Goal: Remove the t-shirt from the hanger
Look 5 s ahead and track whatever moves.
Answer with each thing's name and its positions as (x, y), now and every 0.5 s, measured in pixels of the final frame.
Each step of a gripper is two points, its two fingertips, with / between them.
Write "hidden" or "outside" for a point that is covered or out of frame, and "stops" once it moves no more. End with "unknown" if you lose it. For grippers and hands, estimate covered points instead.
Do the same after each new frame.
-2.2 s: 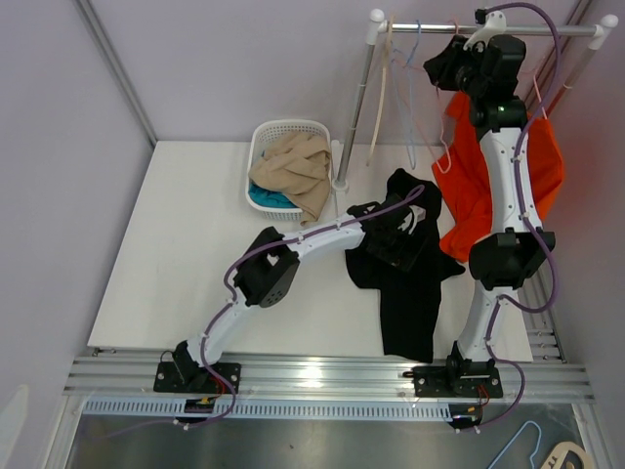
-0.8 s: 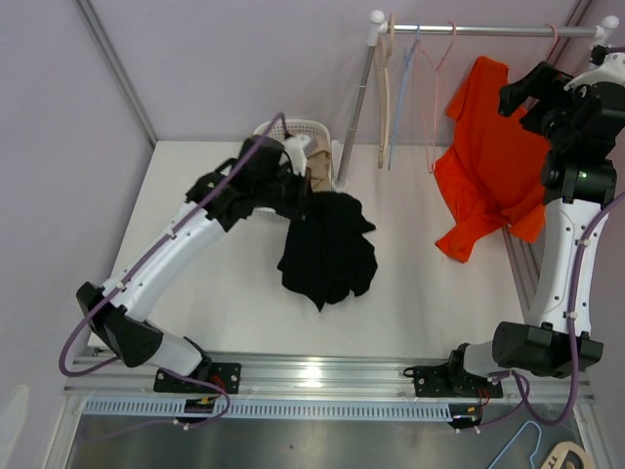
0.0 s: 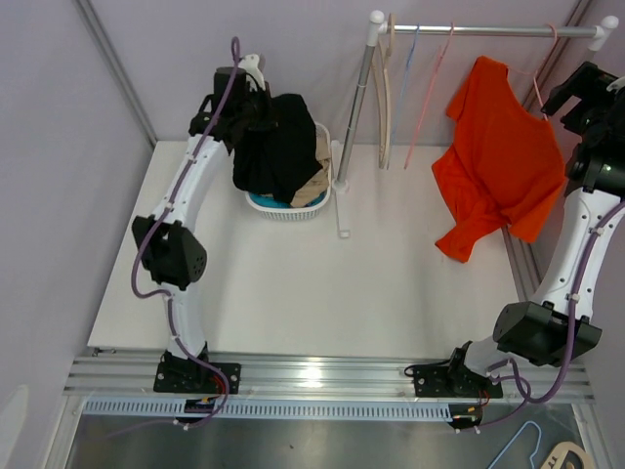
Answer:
black t-shirt: (276, 149) (282, 166) stops
orange t-shirt: (494, 162) (494, 162) (492, 162) (487, 159) (478, 155) (481, 175) (478, 198) (473, 205) (475, 243) (477, 244) (469, 224)
pink wire hanger: (528, 94) (528, 94) (524, 94) (517, 92) (510, 85) (542, 98) (533, 125) (519, 132) (503, 150) (502, 140) (498, 130)
robot's left gripper: (280, 117)/(281, 117) (291, 155)/(291, 155) (279, 160)/(305, 154) (269, 156)/(297, 149) (269, 109)/(304, 121) (391, 193)/(412, 229) (440, 220)/(456, 259) (495, 242)/(495, 242) (500, 273)/(500, 273) (511, 286)/(505, 319) (465, 259)/(477, 301)
robot's right gripper: (556, 91)/(596, 109) (549, 83)/(582, 93) (516, 68)/(539, 70) (519, 67)/(519, 67) (507, 59)/(507, 59) (555, 70)/(555, 70) (543, 105)/(543, 105) (531, 105)/(531, 105) (511, 115)/(511, 115) (509, 108)/(509, 108) (509, 99)/(509, 99)

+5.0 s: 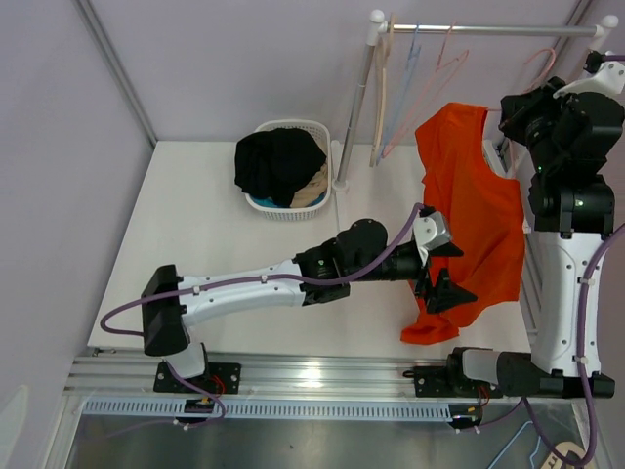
orange t-shirt: (469, 223) (455, 230) (458, 220) (455, 251) (437, 246) (428, 265) (397, 291) (336, 214) (275, 139) (286, 176) (285, 180)
pink wire hanger: (498, 129) (498, 125) (496, 117) (493, 122) (494, 158) (499, 153) (493, 97) (488, 89) (482, 82) (466, 92) (454, 94)
robot's left gripper: (464, 255)/(477, 297) (477, 234)/(498, 270) (487, 257)/(487, 257) (470, 320)/(470, 320) (449, 231)/(449, 231) (431, 257)/(431, 257) (390, 279)/(390, 279) (302, 58)/(302, 58) (278, 38)/(278, 38) (300, 146)/(300, 146) (292, 155)/(292, 155)
robot's right gripper: (510, 99)/(510, 99) (506, 92)/(506, 92) (505, 84)/(505, 84) (498, 96)/(498, 96) (497, 115)/(497, 115) (502, 106)/(502, 106) (510, 48)/(510, 48) (498, 41)/(498, 41) (481, 48)/(481, 48) (463, 61)/(463, 61) (450, 71)/(468, 74)

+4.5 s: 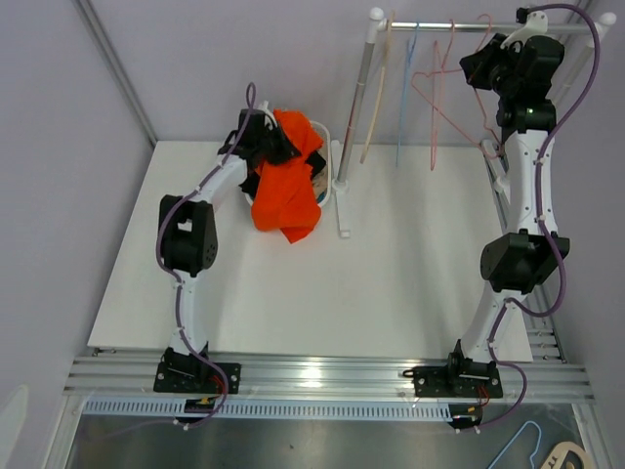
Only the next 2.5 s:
robot's left gripper: (299, 154)/(299, 154) (292, 155)/(292, 154) (276, 154)/(298, 140) (240, 132)/(270, 123) (213, 221)/(241, 229) (210, 235)/(240, 243)
robot's right gripper: (463, 62)/(463, 62) (449, 70)/(469, 73) (460, 56)/(492, 60) (478, 107)/(519, 117) (475, 201)/(513, 204) (452, 226)/(486, 228)

